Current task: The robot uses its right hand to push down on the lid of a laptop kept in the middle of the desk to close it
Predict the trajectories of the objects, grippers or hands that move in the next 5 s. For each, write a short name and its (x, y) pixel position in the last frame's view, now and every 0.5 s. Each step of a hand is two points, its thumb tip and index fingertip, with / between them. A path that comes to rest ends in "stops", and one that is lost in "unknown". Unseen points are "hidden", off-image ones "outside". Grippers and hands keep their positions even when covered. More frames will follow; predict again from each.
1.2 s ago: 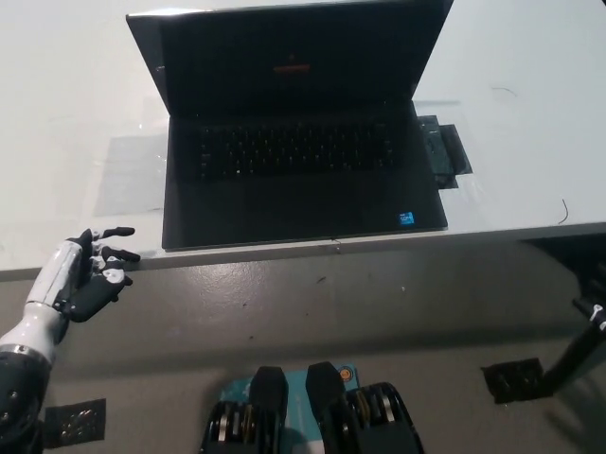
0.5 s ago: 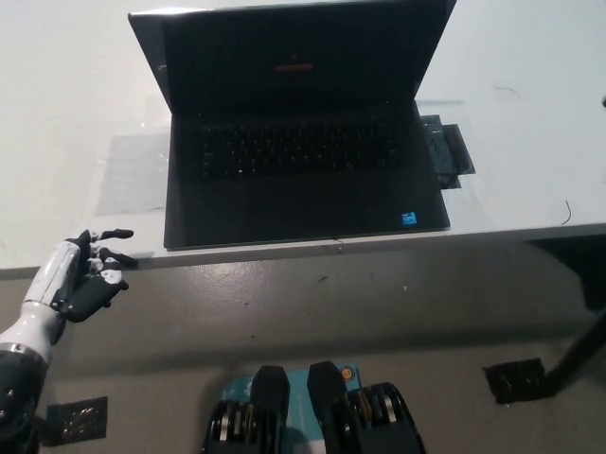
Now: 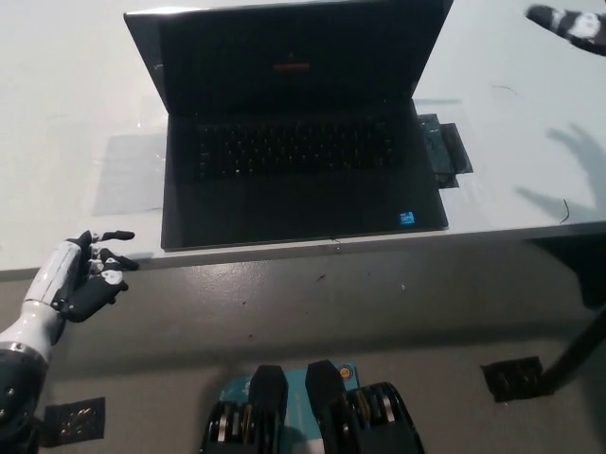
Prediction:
gray laptop lid: (291, 58) (291, 58) (291, 58) (291, 58) (289, 61) (287, 77) (288, 107) (291, 144) (298, 168) stops
left robot hand: (127, 288)/(134, 236) (134, 290)/(141, 239) (144, 286)/(152, 237) (155, 278)/(163, 231) (157, 269)/(165, 223) (155, 262)/(163, 214) (155, 253)/(163, 205) (152, 239)/(163, 193) (153, 229)/(166, 184) (152, 231)/(165, 185) (147, 237)/(160, 189)
right robot hand: (528, 12)/(582, 0) outside (319, 3)/(363, 0) (329, 28)/(364, 0) (335, 60)/(366, 0) (332, 88)/(373, 0) (334, 130)/(380, 33) (340, 176)/(384, 95) (355, 201)/(404, 139) (376, 195)/(428, 134) (456, 198)/(508, 129)

